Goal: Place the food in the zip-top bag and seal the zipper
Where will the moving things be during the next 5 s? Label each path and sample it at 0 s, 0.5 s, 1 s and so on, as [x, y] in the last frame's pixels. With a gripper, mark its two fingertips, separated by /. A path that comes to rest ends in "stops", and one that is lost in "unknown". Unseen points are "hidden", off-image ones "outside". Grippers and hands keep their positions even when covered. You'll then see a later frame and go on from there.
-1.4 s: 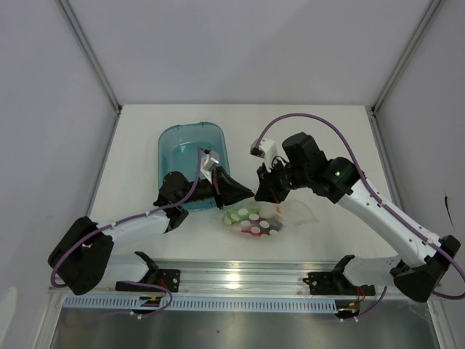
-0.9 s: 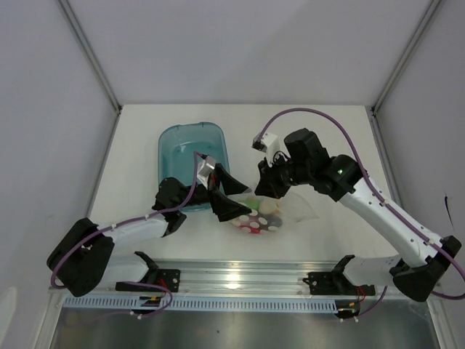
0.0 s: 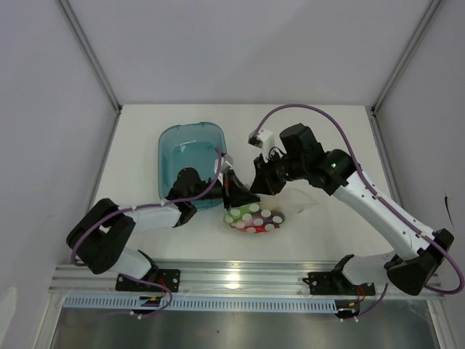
robot's left gripper: [260, 198]/[260, 198] [260, 199]/[260, 199] [259, 199]/[259, 199] [258, 197]/[258, 197] [257, 197]/[257, 197] [257, 196]/[257, 196] [255, 196]/[255, 201] [256, 200]/[256, 201] [257, 196]/[256, 202] [255, 194]/[255, 194] [251, 190]/[250, 195]
robot's right gripper: [251, 189]/[252, 189] [251, 190]/[258, 182] [255, 199]/[271, 181] [260, 212]/[276, 193] [251, 197]/[263, 183] [252, 192]/[252, 192] [254, 189]/[254, 189] [251, 192]/[251, 192] [252, 193]/[252, 193] [253, 192]/[253, 192] [256, 191]/[256, 191]

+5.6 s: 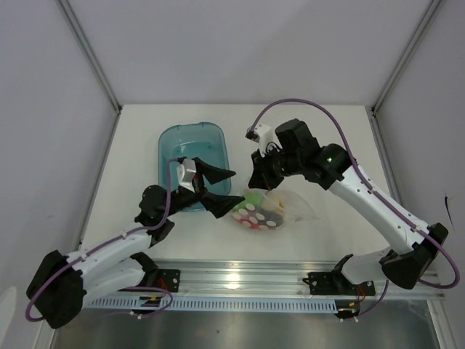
clear zip-top bag with toy food: [271, 209] [273, 192] [275, 200] [277, 208] [275, 206] [273, 205] [273, 205] [272, 204] [258, 207] [249, 207] [246, 209]
robot's left gripper: [236, 173]/[244, 195] [235, 175]/[251, 193] [245, 181]/[261, 200] [245, 183]/[261, 203] [243, 184]/[263, 202] [255, 177]/[276, 195] [260, 184]/[281, 200] [271, 197]/[271, 197] [254, 193]/[254, 193] [247, 196]/[247, 196] [244, 199]/[244, 199]
robot's right gripper: [251, 184]/[251, 184] [259, 159]/[259, 159] [281, 159]/[281, 159] [279, 164]/[279, 164] [277, 160]/[277, 160] [278, 158]/[278, 158] [280, 157]/[280, 157] [281, 155]/[282, 156] [266, 159]/[292, 158] [262, 184]/[276, 171] [264, 182]/[274, 168]

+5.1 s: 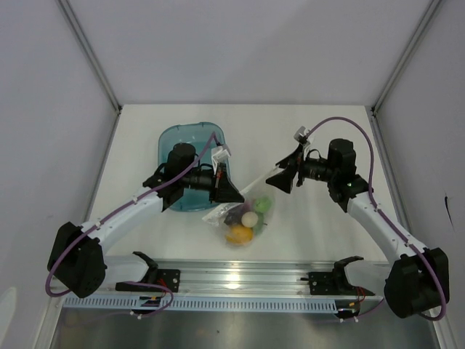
clear zip-top bag with toy food: [246, 209] [244, 210] [242, 210] [243, 208] [241, 209] [239, 212] [238, 214] [239, 213] [240, 212] [250, 212] [254, 216]
robot's left gripper: [244, 199]/[244, 199] [244, 198]/[244, 198] [244, 198]/[244, 198] [243, 198]/[243, 198] [237, 179]/[241, 193] [255, 165]/[261, 181] [263, 170]/[266, 180] [266, 174]/[267, 179] [267, 178]/[267, 178] stops
robot's right gripper: [266, 180]/[275, 165] [264, 185]/[267, 176] [263, 183]/[263, 182] [264, 184]/[264, 184] [258, 183]/[258, 183] [255, 192]/[255, 192] [256, 192]/[256, 192] [256, 192]/[256, 192] [258, 190]/[258, 190] [266, 183]/[266, 183] [263, 190]/[263, 189]

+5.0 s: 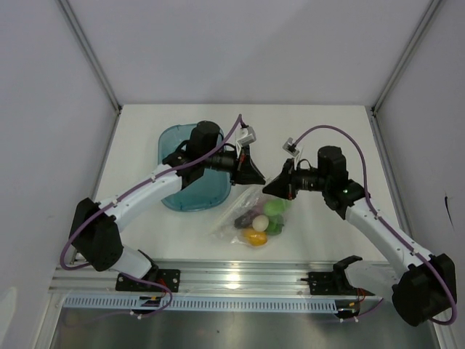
clear zip-top bag with toy food: [254, 216] [244, 216] [246, 214] [257, 209] [261, 205] [245, 211] [243, 210] [242, 220] [244, 217] [248, 215] [265, 208]
robot's left gripper: [265, 181]/[265, 181] [266, 181]/[266, 182] [264, 179]/[264, 180] [259, 178]/[259, 178] [253, 187]/[253, 188] [252, 189]/[253, 189] [250, 189]/[250, 189] [249, 195]/[249, 195] [249, 195]/[249, 195] [247, 195]/[247, 195] [235, 200]/[235, 200]
robot's right gripper: [263, 190]/[263, 190] [256, 196]/[258, 191] [257, 192]/[257, 192] [263, 184]/[263, 184] [273, 176]/[273, 176] [263, 180]/[270, 172] [257, 194]/[267, 172] [253, 200]/[258, 185] [255, 199]/[255, 199] [261, 192]/[261, 192] [282, 179]/[282, 179]

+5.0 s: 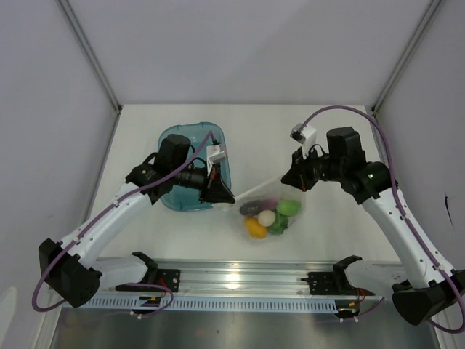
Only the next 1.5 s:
clear zip-top bag with toy food: [265, 208] [270, 208] [276, 207] [277, 193]
robot's left gripper: [235, 200]/[235, 200] [228, 198]/[228, 198] [232, 191]/[233, 192] [222, 142]/[242, 152]
robot's right gripper: [282, 179]/[282, 179] [293, 180]/[293, 180] [297, 182]/[297, 182] [299, 165]/[299, 165]

